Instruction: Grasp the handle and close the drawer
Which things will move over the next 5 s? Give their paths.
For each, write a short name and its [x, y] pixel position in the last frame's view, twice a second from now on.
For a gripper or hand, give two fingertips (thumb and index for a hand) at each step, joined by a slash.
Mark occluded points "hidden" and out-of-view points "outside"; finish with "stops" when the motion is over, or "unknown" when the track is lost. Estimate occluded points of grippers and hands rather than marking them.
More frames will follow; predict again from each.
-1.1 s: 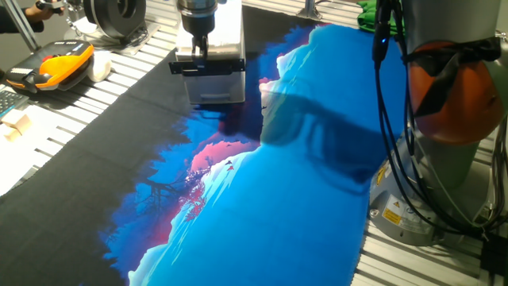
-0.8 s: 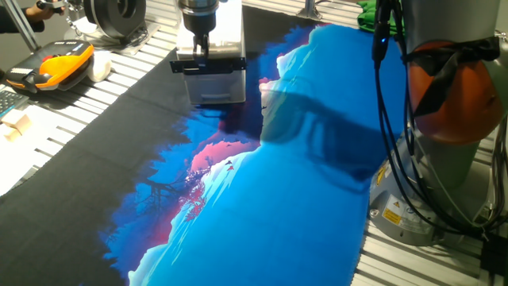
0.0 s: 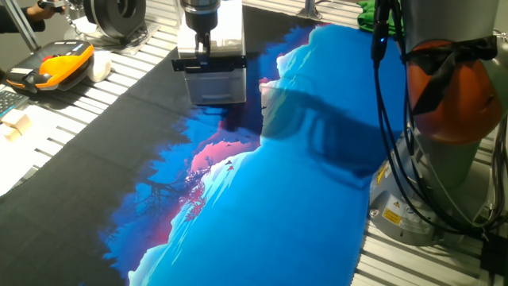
human hand: [62, 10]/[55, 2] [63, 9]/[56, 2] [63, 9]/[56, 2] [63, 9]/[56, 2] [63, 9]/[56, 2] [63, 9]/[55, 2] [62, 8]/[54, 2] [61, 8]/[53, 2] [57, 7]/[49, 2] [49, 8]/[42, 2] [52, 11]/[44, 2]
gripper: [206, 71]/[206, 69] [206, 68]/[206, 67] [206, 68]/[206, 67] [206, 68]/[207, 67] [206, 68]/[207, 66] [207, 68]/[207, 65] [206, 70]/[207, 63] [204, 70]/[205, 63] [197, 68]/[199, 60] [187, 70]/[190, 65] [186, 80]/[186, 80]

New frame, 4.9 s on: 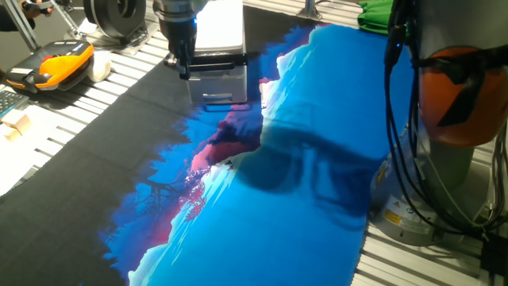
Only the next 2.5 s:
gripper: [185, 79]/[185, 79] [193, 87]/[193, 87] [194, 90]/[194, 90] stops

